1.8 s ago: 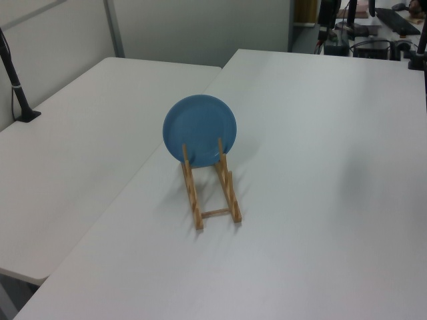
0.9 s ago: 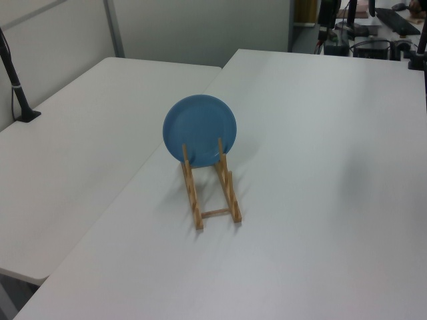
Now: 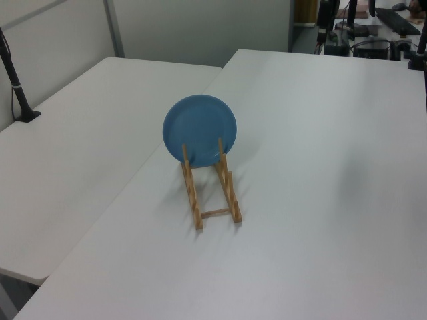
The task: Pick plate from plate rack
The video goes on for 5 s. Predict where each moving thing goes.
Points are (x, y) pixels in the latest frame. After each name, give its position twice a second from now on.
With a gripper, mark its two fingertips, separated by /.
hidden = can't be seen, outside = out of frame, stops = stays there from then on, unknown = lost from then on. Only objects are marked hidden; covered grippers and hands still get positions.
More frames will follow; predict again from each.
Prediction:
gripper: (328, 30)/(321, 42) (327, 31)/(320, 43) (327, 32)/(320, 43) (327, 32)/(320, 43) (327, 32)/(320, 43) (327, 31)/(320, 43) (326, 32)/(321, 44) (288, 29)/(281, 41) (244, 53)/(229, 62) (225, 89)/(207, 100) (221, 105)/(203, 117)

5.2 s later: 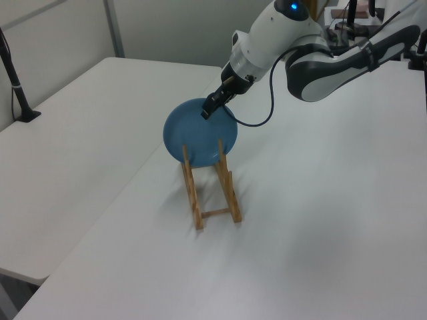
blue plate: (200, 133) (198, 130) (196, 119) (213, 97) (243, 86) (287, 92) (313, 104) (316, 125) (315, 133) (313, 137) (314, 139)
gripper: (216, 109)/(204, 116) (211, 107)/(204, 111) (209, 97)/(205, 99) (216, 66)/(211, 69) (249, 61)/(247, 64) (290, 64)/(289, 66) (311, 81)/(311, 83) (314, 105)/(314, 105) (315, 110)/(315, 112) (318, 105)/(317, 113) (319, 78)/(312, 83)

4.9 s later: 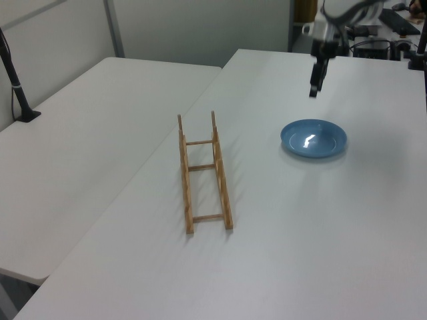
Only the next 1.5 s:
gripper: (318, 92)/(313, 98) (332, 38)/(320, 39) (338, 22)/(323, 23) (330, 20)/(319, 28)

